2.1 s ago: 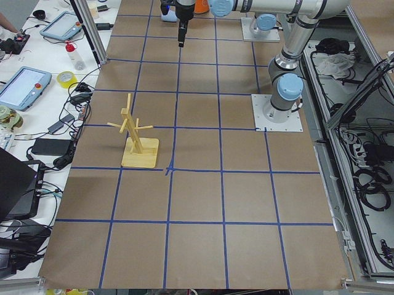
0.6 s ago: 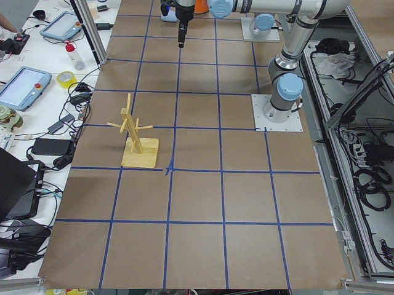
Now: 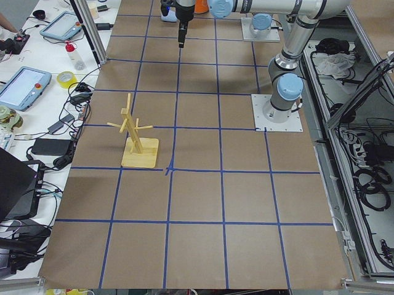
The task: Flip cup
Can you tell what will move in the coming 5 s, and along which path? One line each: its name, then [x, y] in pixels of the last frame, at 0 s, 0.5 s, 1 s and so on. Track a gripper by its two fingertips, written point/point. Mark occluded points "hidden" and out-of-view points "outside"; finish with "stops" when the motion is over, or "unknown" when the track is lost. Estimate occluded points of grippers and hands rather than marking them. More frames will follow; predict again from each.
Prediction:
light blue cup: [169, 17] [169, 17] [168, 17] [166, 18] [167, 29] [169, 44] [171, 59] [173, 65] stops
robot's left gripper: [181, 48]/[183, 36] [181, 49]/[183, 36] [181, 49]/[183, 36] [181, 49]/[183, 36] [181, 49]/[183, 36] [181, 49]/[183, 36] [181, 49]/[183, 36] [181, 49]/[183, 36] [181, 49]/[183, 36] [181, 51]/[183, 38] [175, 58]/[176, 43]
robot's right gripper: outside [171, 15]/[172, 7] [169, 20]/[170, 13] [168, 21]/[168, 16] [165, 35]/[161, 29] [172, 49]/[163, 44] [177, 62]/[165, 60] [181, 65]/[168, 64] [181, 53]/[167, 51] [185, 15]/[170, 9] outside

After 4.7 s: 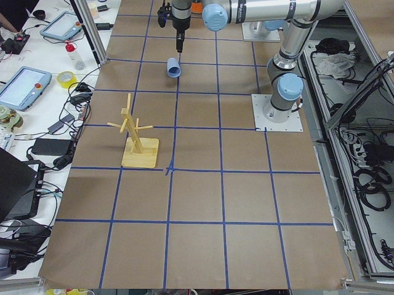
light blue cup: [174, 68] [173, 68] [173, 68] [173, 68] [173, 68] [173, 68] [171, 67] [168, 62] [162, 67] [153, 80] [147, 92]
robot's left gripper: [180, 53]/[181, 38] [171, 63]/[172, 47] [170, 70]/[169, 54] [173, 72]/[172, 58] [175, 72]/[172, 59] [176, 69]/[172, 57] [170, 67]/[168, 59] [167, 59]/[167, 58] [160, 61]/[159, 60] [150, 77]/[150, 76] [147, 91]/[147, 91]

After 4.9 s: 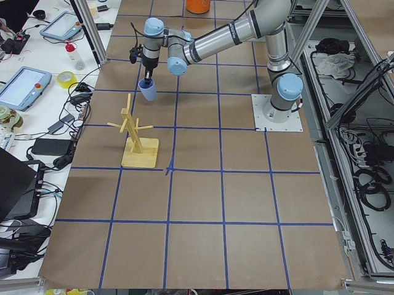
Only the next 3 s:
light blue cup: [147, 90] [147, 99] [148, 104] stops
robot's left gripper: [147, 87]/[148, 87] [147, 98]/[147, 97] [146, 100]/[148, 96] [147, 88]/[150, 78] [165, 48]/[166, 37] [177, 40]/[177, 27] [179, 44]/[178, 31]

